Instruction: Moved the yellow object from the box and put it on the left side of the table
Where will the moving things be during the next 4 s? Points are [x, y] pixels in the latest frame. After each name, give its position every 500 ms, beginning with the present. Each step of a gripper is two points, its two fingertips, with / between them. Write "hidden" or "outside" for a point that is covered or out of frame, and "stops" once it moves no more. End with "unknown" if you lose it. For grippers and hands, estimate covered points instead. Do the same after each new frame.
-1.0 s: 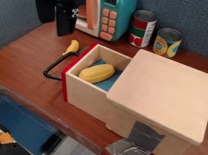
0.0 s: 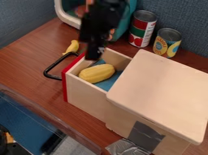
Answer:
yellow toy corn cob: [97, 73] [97, 73] [97, 73] [97, 73] [100, 69] [83, 43] [51, 26] [25, 36] [23, 45]
black robot gripper: [92, 59]/[84, 41] [102, 74]/[93, 54] [103, 79]/[95, 58] [102, 85]/[95, 65] [104, 81]/[98, 63] [87, 54]/[80, 38] [56, 35]/[47, 22] [31, 42]/[21, 31] [29, 50]/[20, 39]

